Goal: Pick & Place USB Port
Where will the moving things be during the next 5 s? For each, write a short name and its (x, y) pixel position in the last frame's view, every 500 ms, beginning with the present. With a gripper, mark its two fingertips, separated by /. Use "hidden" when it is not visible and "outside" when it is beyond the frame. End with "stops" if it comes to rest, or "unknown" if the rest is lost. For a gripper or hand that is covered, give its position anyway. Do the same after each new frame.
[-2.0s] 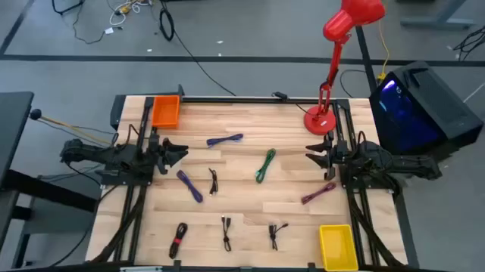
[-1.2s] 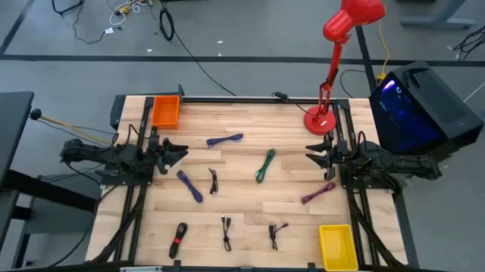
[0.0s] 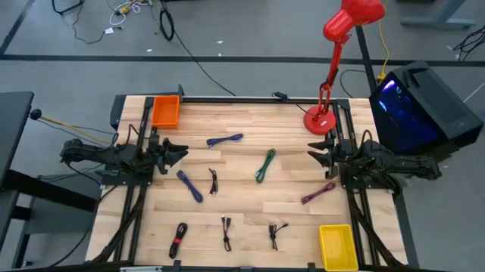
blue bundled cable: (225, 140) (225, 140) (225, 140) (225, 140) (225, 140) (225, 140) (225, 140) (225, 140) (233, 131) (247, 117) (253, 121)
robot's left gripper: (188, 147)/(188, 152) (185, 139)/(186, 144) (179, 129)/(183, 134) (195, 120)/(200, 126) (210, 126)/(214, 133) (217, 135)/(219, 142) (214, 136)/(217, 143) (214, 140)/(216, 145) (215, 138)/(216, 140) (239, 121)/(239, 122) (250, 127)/(250, 129)
robot's right gripper: (308, 152)/(308, 145) (318, 146)/(317, 139) (316, 143)/(316, 136) (313, 140)/(313, 134) (311, 141)/(312, 135) (311, 143)/(312, 136) (311, 143)/(312, 136) (311, 143)/(311, 136) (310, 141)/(311, 134) (308, 137)/(309, 132) (285, 134)/(287, 126)

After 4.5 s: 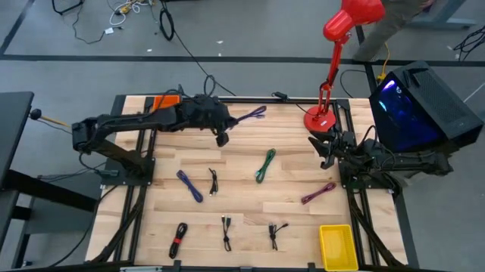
blue bundled cable: (247, 117) (253, 121) (258, 125) (268, 140) (279, 162) (291, 185) (310, 217) (331, 235) (342, 248) (351, 252) (347, 248)
robot's left gripper: (239, 121)/(239, 122) (250, 127)/(250, 129) (252, 129)/(252, 131) (251, 127)/(251, 129) (243, 118)/(245, 126) (225, 112)/(228, 121) (221, 114)/(225, 123) stops
robot's right gripper: (308, 137)/(309, 132) (285, 134)/(287, 126) (264, 131)/(265, 123) (253, 125)/(254, 124) (260, 123)/(260, 122) (284, 177)/(284, 176) (307, 224)/(307, 223) (330, 238)/(330, 237) (340, 250)/(340, 249) (349, 248)/(350, 247) (345, 246)/(346, 245)

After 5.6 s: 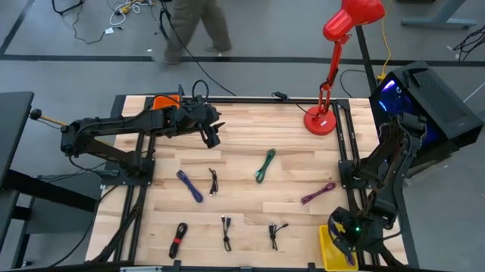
maroon bundled cable: (318, 193) (318, 193) (318, 193) (318, 193) (318, 193) hidden (325, 196) (326, 198) (326, 198) (327, 196) (329, 193)
robot's right gripper: (339, 245)/(341, 242) (337, 245)/(340, 241) (328, 233)/(331, 229) (317, 207)/(320, 203) (310, 191)/(313, 184) (318, 193)/(320, 184) (317, 190)/(319, 181) (322, 197)/(324, 187) (323, 200)/(326, 191) (321, 204)/(323, 194) (323, 202)/(323, 200)

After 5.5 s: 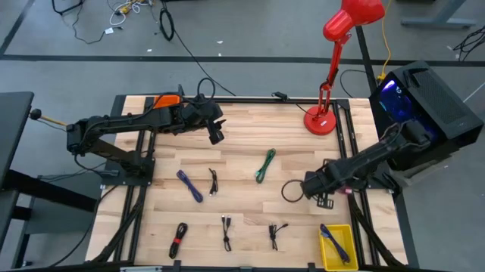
maroon bundled cable: (331, 190) (325, 192) (338, 218) (339, 233) (341, 242) (342, 245) stops
robot's left gripper: (222, 112)/(226, 120) (222, 113)/(225, 120) (222, 113)/(226, 121) (222, 113)/(226, 121) (222, 113)/(226, 121) (222, 113)/(226, 121) (222, 113)/(226, 121) (222, 113)/(226, 121) (222, 113)/(226, 121) (222, 114)/(226, 122) (230, 138)/(233, 145)
robot's right gripper: (325, 187)/(325, 186) (319, 191)/(319, 191) (331, 214)/(331, 214) (333, 227)/(334, 227) (335, 236)/(335, 236) (337, 239)/(337, 239) (337, 240)/(337, 240) (333, 242)/(336, 239) (334, 235)/(339, 230) (323, 210)/(327, 205) (301, 170)/(305, 163)

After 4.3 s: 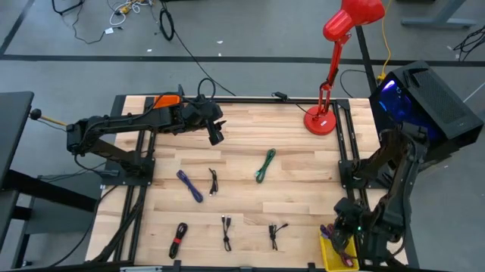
blue bundled cable: (190, 186) (190, 186) (190, 186) (190, 186) hidden hidden hidden hidden (190, 185) (208, 165) (227, 144)
robot's left gripper: (222, 113)/(226, 121) (222, 125)/(225, 132) (232, 156)/(234, 163) (203, 166)/(203, 175) (195, 181)/(193, 190) (193, 186)/(191, 194) (195, 188)/(192, 196) (194, 190)/(192, 198) (198, 186)/(198, 188) (208, 158)/(208, 159) (234, 140)/(234, 141)
robot's right gripper: (331, 225)/(335, 219) (308, 186)/(311, 179) (296, 159)/(300, 152) (289, 161)/(292, 154) (285, 158)/(288, 152) (283, 161)/(286, 154) (283, 161)/(286, 154) (282, 161)/(284, 155) (281, 161)/(284, 155) (282, 160)/(285, 153) (267, 157)/(270, 150)

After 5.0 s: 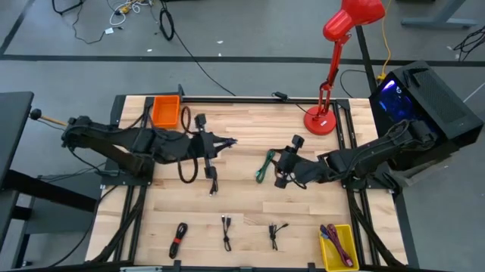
blue bundled cable: (227, 144) (237, 145) (247, 145) (260, 151) (280, 179) (301, 207) (319, 231) (336, 255) (336, 249) (336, 244) (336, 243)
robot's left gripper: (234, 140)/(234, 141) (246, 143)/(246, 144) (255, 145)/(255, 146) (257, 141)/(258, 144) (247, 128)/(249, 135) (239, 127)/(241, 133) (238, 129)/(240, 135) (239, 135)/(241, 142) stops
robot's right gripper: (267, 157)/(270, 150) (256, 153)/(259, 145) (251, 149)/(253, 141) (253, 146)/(253, 145) (271, 157)/(272, 156) (298, 210)/(298, 208) (322, 250)/(322, 249) (333, 255)/(333, 254) (336, 247)/(336, 246) stops

